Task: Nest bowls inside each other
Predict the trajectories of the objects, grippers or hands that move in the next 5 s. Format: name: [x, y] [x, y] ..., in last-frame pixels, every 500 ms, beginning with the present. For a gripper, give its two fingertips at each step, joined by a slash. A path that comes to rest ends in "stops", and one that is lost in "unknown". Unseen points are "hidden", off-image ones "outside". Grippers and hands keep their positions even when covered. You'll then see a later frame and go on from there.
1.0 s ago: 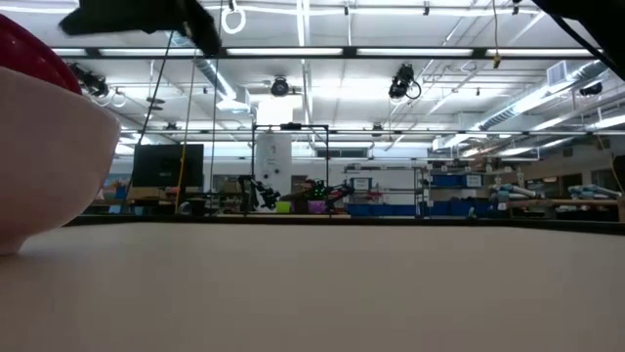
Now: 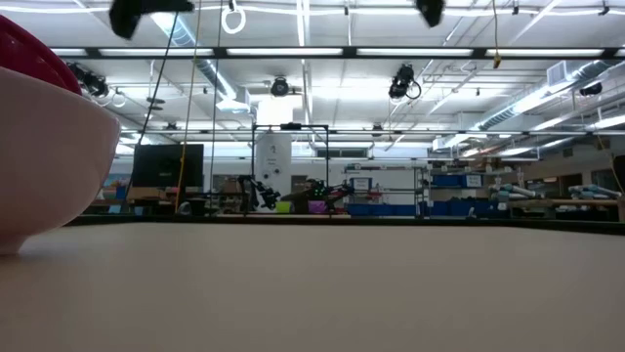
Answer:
robot's left gripper: [192, 5]/outside [230, 54]/[233, 42] [193, 72]/[193, 71] [176, 81]/[176, 81] [179, 96]/[179, 96] [175, 95]/[175, 95] [167, 89]/[167, 89] stops
robot's right gripper: outside [453, 1]/[453, 4] [482, 9]/[481, 10] [501, 48]/[501, 48] [499, 68]/[499, 68] [498, 81]/[498, 81] [503, 68]/[502, 70] stops

